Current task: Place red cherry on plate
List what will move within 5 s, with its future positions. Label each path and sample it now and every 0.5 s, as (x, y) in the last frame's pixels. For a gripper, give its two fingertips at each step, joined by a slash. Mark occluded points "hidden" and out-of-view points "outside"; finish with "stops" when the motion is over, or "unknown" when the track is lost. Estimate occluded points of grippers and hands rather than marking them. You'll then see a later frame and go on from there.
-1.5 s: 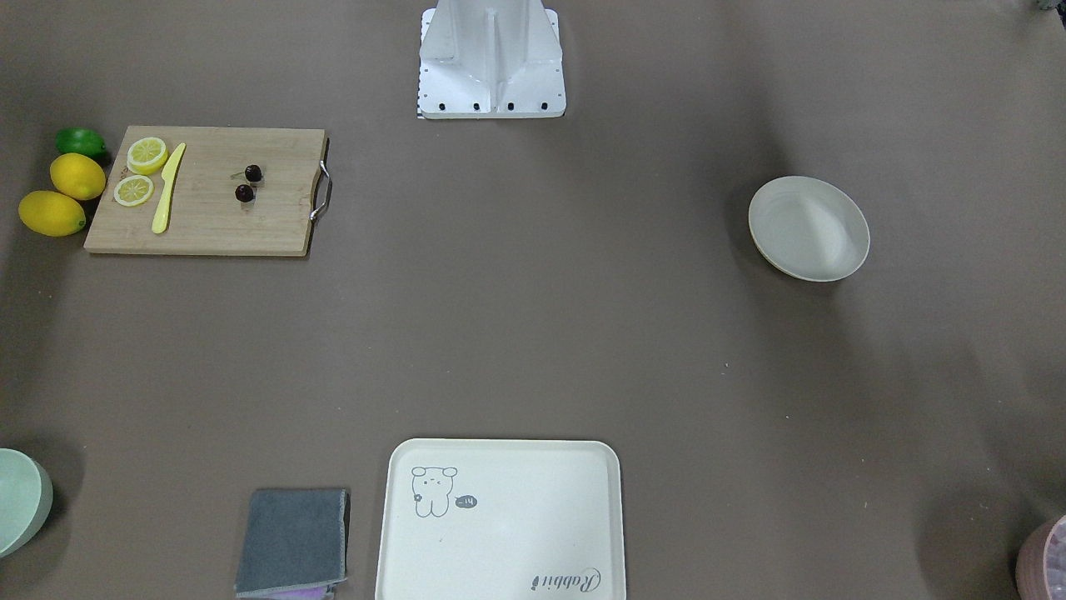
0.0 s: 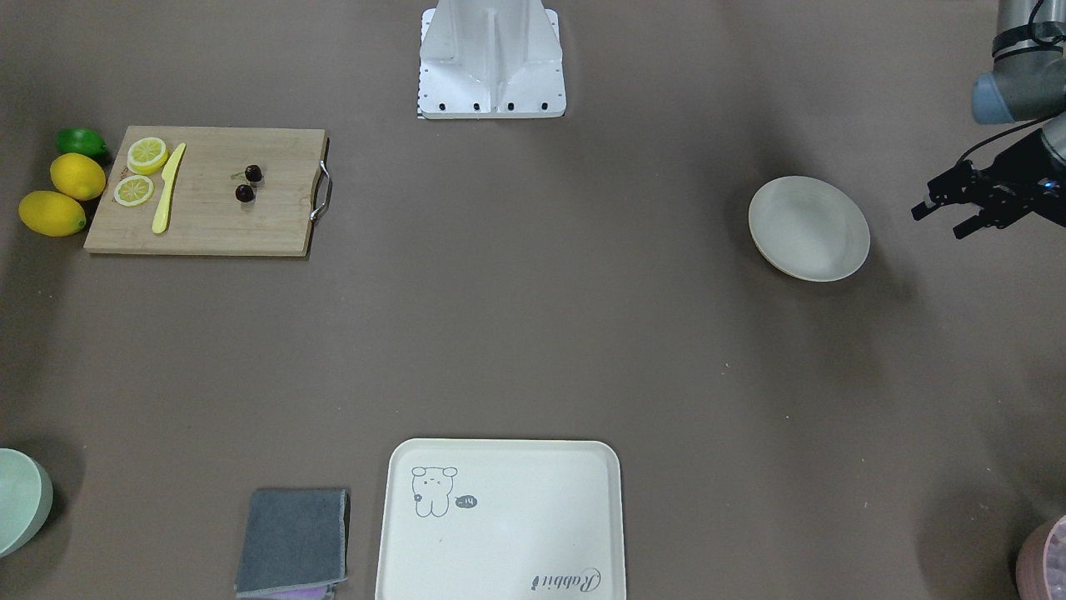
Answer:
round cream plate: (810, 228) (810, 228) (810, 228) (810, 228) (810, 227) (810, 222) (814, 222) (808, 224) (745, 229) (659, 239) (573, 249)
robot's left gripper: (952, 234)/(913, 217) (898, 240)/(861, 224) (870, 241)/(834, 226) (867, 243)/(835, 229) (865, 245)/(839, 233) (854, 239)/(852, 238) (855, 235)/(853, 234) (867, 238)/(865, 237) (806, 246)/(804, 245) (682, 272)/(679, 272) (616, 260)/(614, 260)

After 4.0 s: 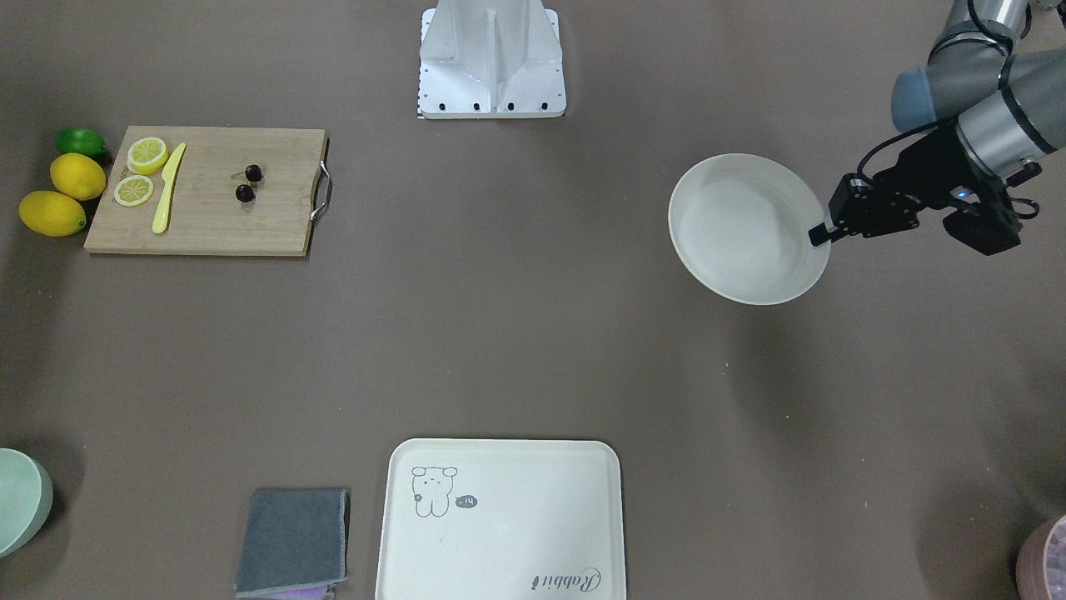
round cream plate: (750, 228) (664, 238) (578, 249) (529, 248) (517, 243) (511, 243) stops
robot's left gripper: (813, 244)/(811, 243) (687, 272)/(684, 271) (619, 261)/(616, 261) (583, 246)/(581, 246) (569, 239)/(566, 239) (567, 244)/(564, 244) (579, 250)/(558, 247) (653, 241)/(602, 232) (870, 207)/(821, 191) (1047, 196)/(1004, 173) outside

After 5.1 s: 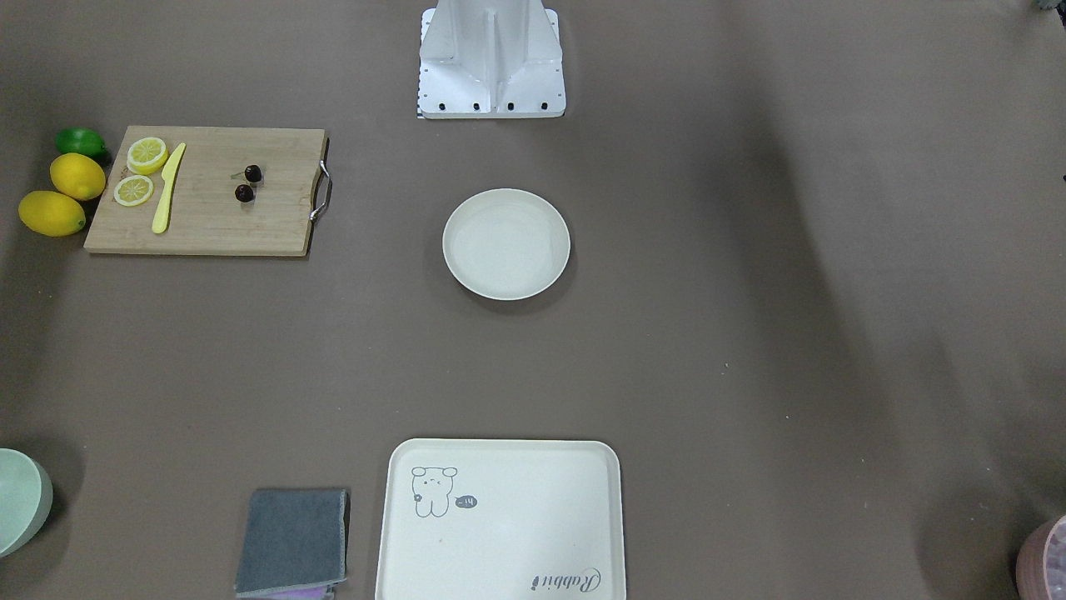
robot's right gripper: outside outside outside outside outside outside (105, 109)/(29, 113) (230, 139)/(162, 139) (252, 171)/(188, 169) (270, 193)/(214, 192) (259, 182)/(210, 182)

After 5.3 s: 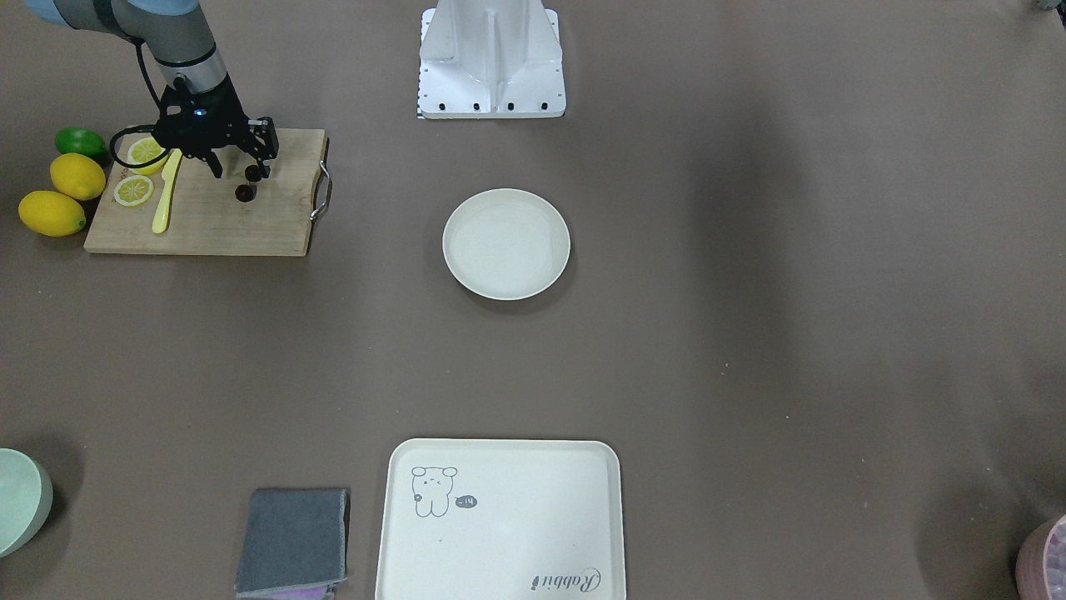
pair of dark red cherries: (248, 183) (251, 182) (251, 178) (221, 150) (208, 126) (279, 121) (350, 116) (425, 121) (503, 138) (517, 171) (513, 210)
robot's right gripper: (266, 178)/(221, 177) (267, 177)/(240, 177) (263, 175)/(253, 175) (245, 145)/(233, 145) (201, 104)/(188, 104) (213, 83)/(199, 83) (335, 100)/(321, 99) (445, 94)/(432, 93) (515, 109)/(503, 108) (543, 174)/(532, 173) (525, 243)/(515, 242)

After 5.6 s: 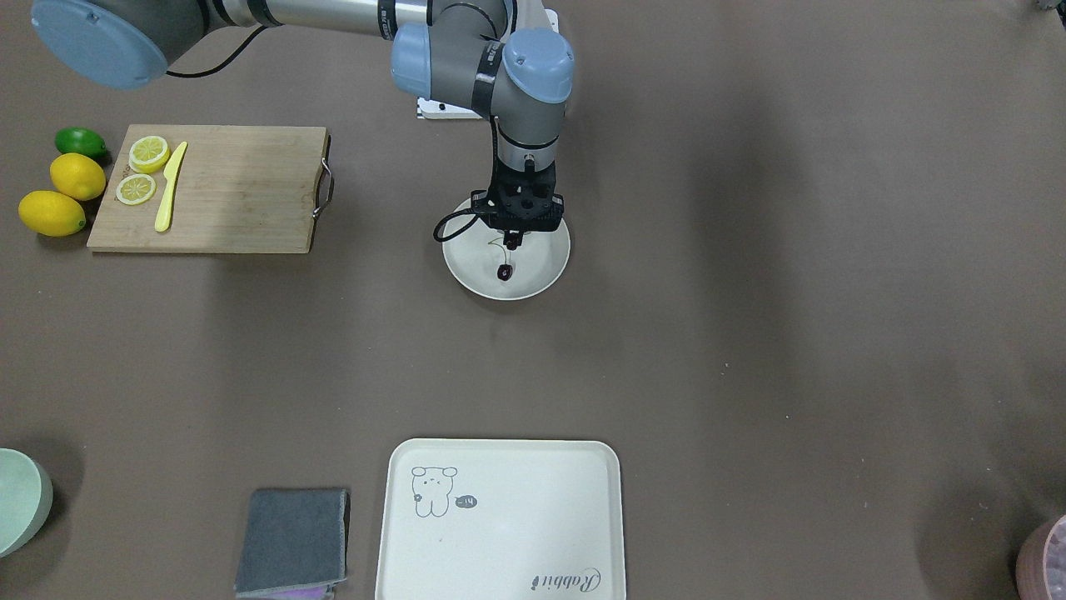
robot's right gripper: (516, 247)/(506, 247) (519, 242)/(503, 241) (538, 229)/(493, 227) (522, 183)/(459, 182) (370, 176)/(295, 177) (136, 189)/(44, 198) outside outside outside outside outside

